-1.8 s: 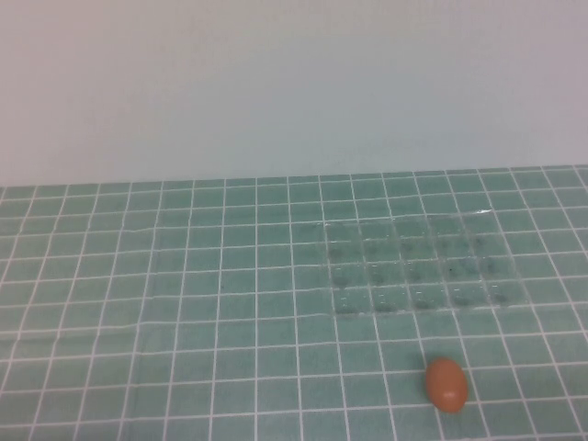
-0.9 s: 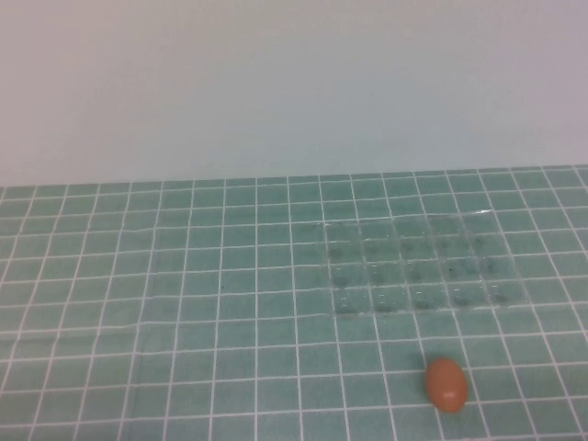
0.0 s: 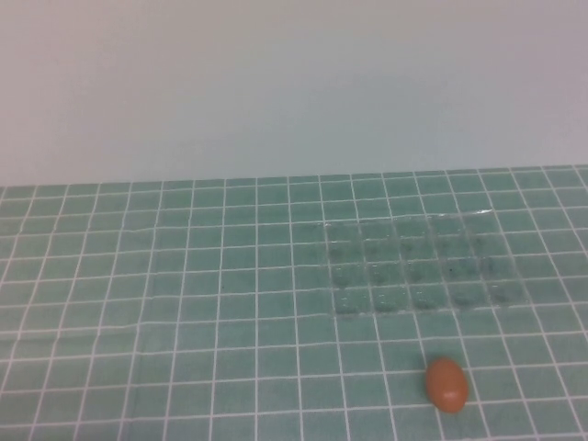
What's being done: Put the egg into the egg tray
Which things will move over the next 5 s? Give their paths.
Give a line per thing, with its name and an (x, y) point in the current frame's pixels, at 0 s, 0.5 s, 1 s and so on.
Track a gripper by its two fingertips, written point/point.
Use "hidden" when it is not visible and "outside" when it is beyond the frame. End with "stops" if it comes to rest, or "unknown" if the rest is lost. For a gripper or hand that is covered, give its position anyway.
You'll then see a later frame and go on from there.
brown egg: (447, 384) (447, 384) (447, 384) (447, 384) (447, 384) (449, 385) (450, 386) (445, 362) (424, 266) (403, 237) (382, 208)
robot's right gripper: outside outside (491, 310)/(491, 310) (442, 366)/(468, 361) (433, 350)/(478, 351) (430, 363)/(474, 361) (425, 372)/(465, 370) (424, 360)/(454, 356) (401, 230)/(428, 223) (369, 149)/(394, 137) (369, 203)/(393, 186)

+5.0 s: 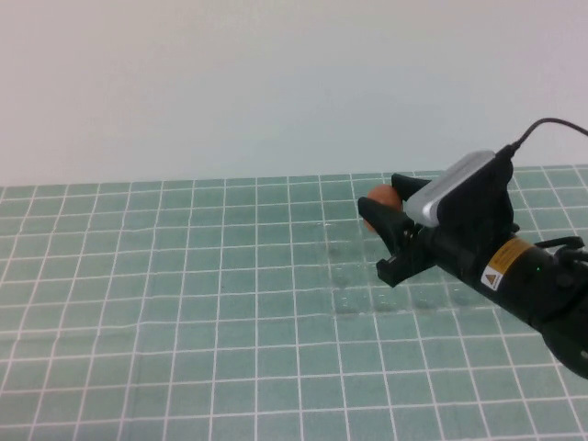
brown egg: (382, 208) (353, 262) (347, 283) (347, 283) (347, 284) (347, 285) (345, 288) (345, 287) (345, 288) stops
robot's right gripper: (369, 203)/(393, 186) (340, 261)/(358, 239) (335, 283)/(353, 260) (339, 276)/(356, 255) (338, 278)/(355, 257) (334, 288)/(350, 266) (332, 288)/(349, 266) (332, 288)/(349, 266) (331, 291)/(350, 266) (329, 293)/(351, 263) (387, 246)/(390, 242)

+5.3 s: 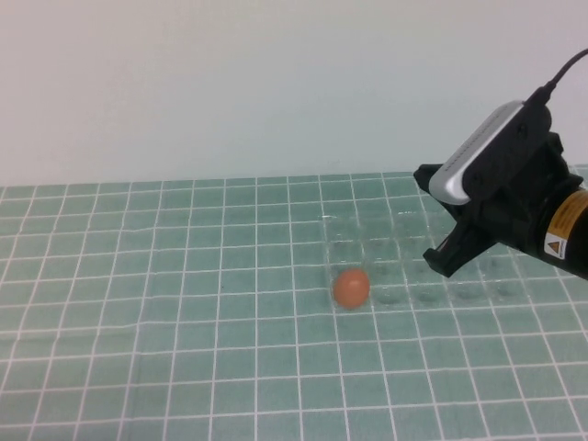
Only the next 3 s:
robot's right gripper: (423, 177)/(423, 177) (411, 221)/(411, 221) (492, 184)/(492, 184) outside outside outside outside

